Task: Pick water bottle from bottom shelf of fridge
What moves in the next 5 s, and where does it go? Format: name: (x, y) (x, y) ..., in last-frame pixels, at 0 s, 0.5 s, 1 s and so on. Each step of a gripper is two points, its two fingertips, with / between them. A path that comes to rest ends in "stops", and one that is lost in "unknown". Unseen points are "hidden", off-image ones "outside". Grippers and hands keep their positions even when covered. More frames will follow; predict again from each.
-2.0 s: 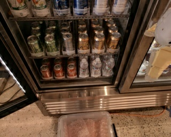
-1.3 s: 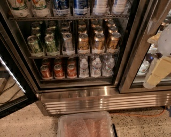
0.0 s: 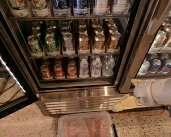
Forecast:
robot gripper with yellow fingers: (112, 109)/(131, 80) (103, 102)/(128, 81) (98, 93)/(121, 72) (93, 86)/(114, 65) (92, 85)/(114, 64) (85, 87)/(111, 66) (82, 86)/(109, 65) (74, 89)/(101, 69) (61, 92)/(88, 75) (60, 93)/(87, 76) (59, 91)/(85, 76)

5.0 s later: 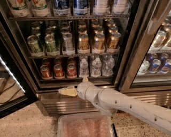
robot gripper with yellow fingers: (59, 91)/(85, 76) (61, 87)/(87, 72) (65, 83)/(90, 69) (69, 81)/(93, 67) (70, 79)/(91, 67) (73, 76)/(87, 68) (72, 78)/(91, 65) (72, 77)/(91, 65) (72, 77)/(91, 65) stops

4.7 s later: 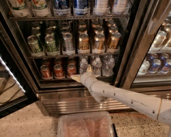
robot gripper with yellow fingers: (71, 76)/(89, 64) (72, 75)/(90, 64) (73, 75)/(91, 63) (74, 75)/(91, 63) (76, 73)/(89, 65) (78, 72)/(88, 66) (78, 72)/(88, 66) (78, 71)/(88, 66) (79, 71)/(89, 66) (79, 70)/(90, 66) (80, 69)/(91, 66)

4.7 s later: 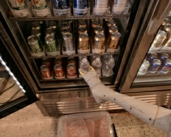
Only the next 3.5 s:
clear water bottle: (85, 67) (86, 67) (88, 67) (90, 67) (92, 66) (95, 66) (98, 68) (100, 69)
clear water bottle: (83, 63) (82, 64) (82, 65) (82, 67) (83, 68) (84, 70) (83, 75) (83, 75)
robot gripper with yellow fingers: (79, 69)/(90, 66) (81, 69)/(92, 66) (82, 68)/(93, 65) (84, 68)/(95, 65) (86, 69)/(98, 66) (88, 70)/(101, 67) (91, 73)/(103, 70) (92, 75)/(105, 72)

